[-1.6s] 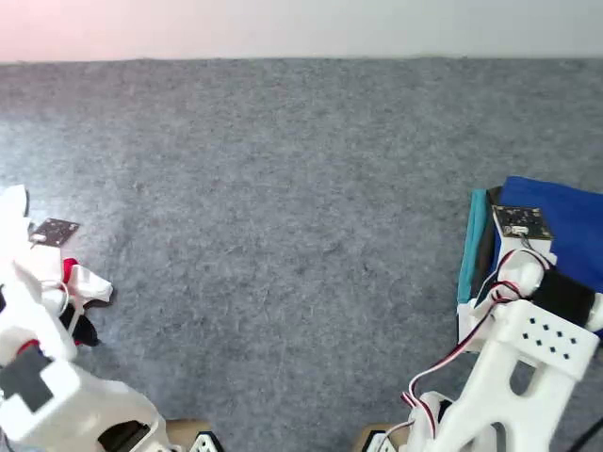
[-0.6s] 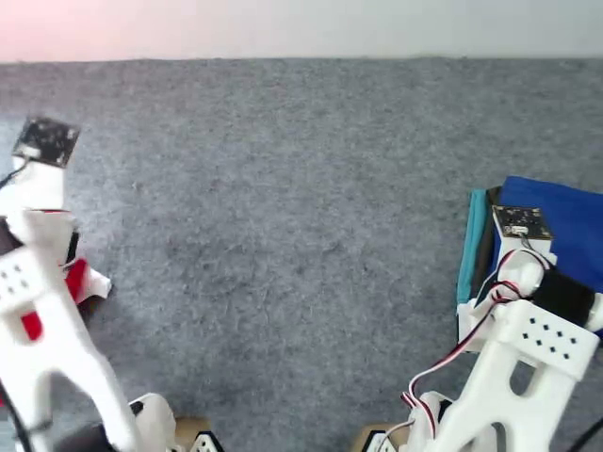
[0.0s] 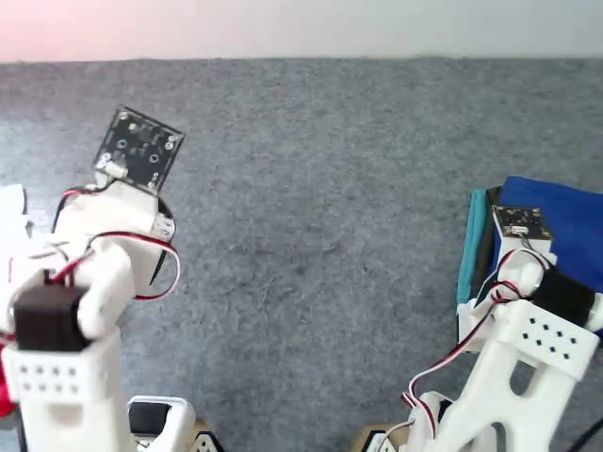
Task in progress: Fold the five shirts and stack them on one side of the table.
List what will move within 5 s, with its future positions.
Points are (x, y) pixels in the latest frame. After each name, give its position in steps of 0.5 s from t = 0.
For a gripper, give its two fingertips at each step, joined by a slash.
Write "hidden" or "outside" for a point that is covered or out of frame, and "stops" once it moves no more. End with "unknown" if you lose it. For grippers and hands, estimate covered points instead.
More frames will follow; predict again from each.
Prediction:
red T-shirt: (36, 315) (38, 316) (41, 317) (40, 318) (73, 307) (157, 280) (242, 252) (284, 244) (263, 267) (242, 290) (227, 303)
left gripper: (144, 272)/(97, 261) (124, 302)/(85, 295) (104, 332)/(73, 330) (95, 327)/(80, 327) (116, 301)/(112, 304) (180, 245)/(184, 252) (243, 189)/(255, 200) (260, 175)/(269, 186) (206, 224)/(196, 229) (152, 274)/(123, 272) (100, 318)/(63, 315)
right gripper: (491, 315)/(508, 317) (491, 315)/(508, 317) (491, 315)/(508, 317) (491, 315)/(508, 317) (491, 315)/(508, 318) (490, 315)/(508, 318) (489, 315)/(508, 319) (465, 312)/(484, 313) (405, 302)/(426, 296) (346, 292)/(368, 280) (282, 297)/(304, 280)

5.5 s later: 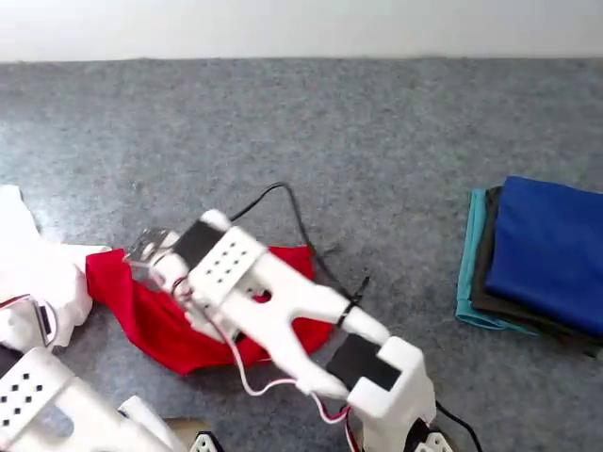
red T-shirt: (219, 304) (219, 305) (219, 303) (219, 303) (221, 305) (222, 307) (246, 299) (269, 295) stops
left gripper: (50, 355)/(23, 357) (50, 355)/(23, 357) (50, 355)/(23, 357) (50, 355)/(23, 357) (50, 355)/(23, 357) (50, 355)/(23, 357) (86, 326)/(51, 327) (136, 277)/(100, 273) (173, 250)/(135, 245) (196, 242)/(159, 236) (194, 245)/(160, 240)
right gripper: (211, 325)/(231, 303) (187, 355)/(204, 333) (205, 336)/(216, 323) (225, 320)/(233, 312) (246, 307)/(254, 300) (267, 294)/(275, 289) (339, 240)/(347, 235) (404, 274)/(412, 269) (416, 289)/(424, 284) stops

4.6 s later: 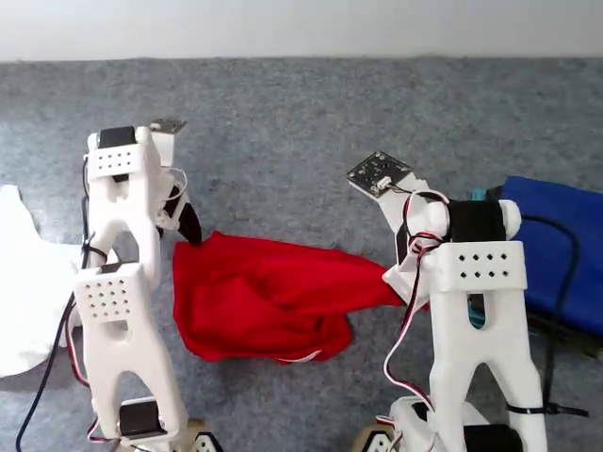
red T-shirt: (273, 295) (273, 295) (273, 295) (273, 295) (271, 281) (260, 242) (230, 183) (220, 176) (227, 209) (244, 249) (251, 229)
left gripper: (198, 244)/(162, 238) (193, 246)/(160, 241) (193, 251)/(162, 246) (198, 256)/(178, 253) (191, 228)/(183, 227) (153, 153)/(143, 153) (62, 54)/(49, 57) outside outside outside (37, 58)/(23, 50)
right gripper: (416, 292)/(425, 287) (416, 292)/(425, 287) (416, 292)/(425, 287) (416, 292)/(425, 287) (418, 279)/(427, 274) (426, 235)/(437, 229) (452, 139)/(467, 131) (493, 101)/(513, 89) (537, 120)/(559, 102) (531, 190)/(551, 171) (467, 173)/(483, 157)

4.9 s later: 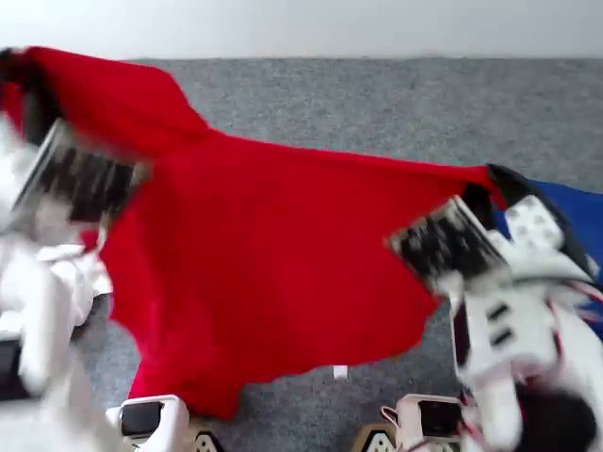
red T-shirt: (249, 234) (260, 209) (271, 185) (270, 206) (269, 227) (268, 246) (268, 254) stops
left gripper: (25, 64)/(11, 56) (82, 36)/(72, 29) (139, 8)/(132, 3) (145, 74)/(137, 71) (151, 140)/(142, 140) (157, 208)/(147, 211) (162, 290)/(153, 289) (159, 311)/(142, 302) (139, 278)/(109, 265) (154, 227)/(121, 221) (164, 209)/(139, 206)
right gripper: (473, 184)/(490, 168) (441, 129)/(455, 116) (410, 74)/(419, 65) (417, 117)/(426, 110) (423, 161)/(433, 154) (428, 201)/(438, 196) (425, 230)/(435, 225) (425, 235)/(434, 231) (428, 214)/(449, 202) (404, 198)/(429, 188) (402, 194)/(422, 187)

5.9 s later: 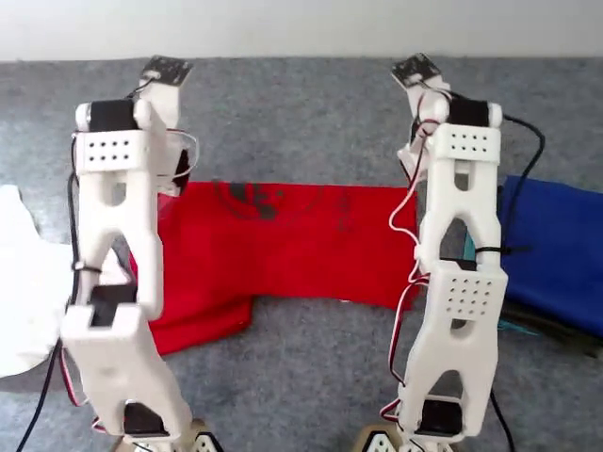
left gripper: (177, 191)/(167, 190) (123, 219)/(95, 217) (87, 233)/(58, 234) (77, 237)/(51, 238) (76, 237)/(51, 238) (76, 237)/(51, 238) (76, 237)/(51, 238) (76, 237)/(51, 238) (76, 237)/(51, 238) (79, 240)/(53, 241) (84, 246)/(57, 247)
right gripper: (412, 191)/(421, 188) (388, 185)/(409, 179) (373, 191)/(399, 184) (395, 199)/(420, 196) (402, 217)/(426, 213) (402, 224)/(423, 220) (400, 222)/(419, 218) (392, 215)/(415, 210) (395, 214)/(412, 211) (401, 206)/(412, 204) (408, 189)/(417, 187)

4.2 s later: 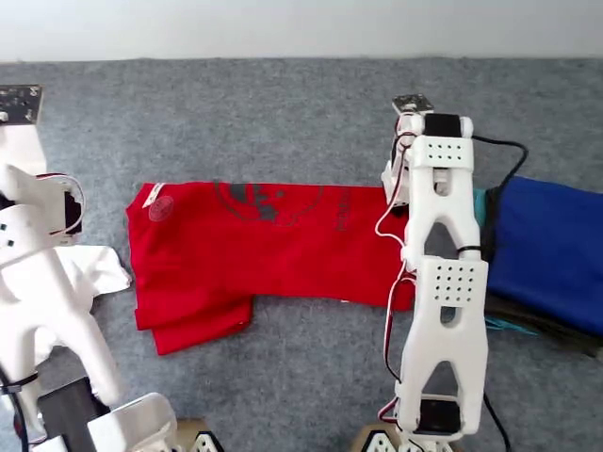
left gripper: (76, 237)/(51, 238) (81, 243)/(55, 244) (80, 248)/(54, 249) (87, 236)/(60, 237) (98, 224)/(70, 225) outside outside outside outside outside outside
right gripper: (398, 216)/(410, 213) (404, 198)/(415, 196) (408, 186)/(424, 183) (396, 185)/(419, 180) (332, 213)/(354, 200) (223, 276)/(239, 255) (167, 314)/(180, 296) (155, 318)/(165, 305) (161, 284)/(170, 273) (168, 251)/(174, 242) (168, 234)/(177, 223)

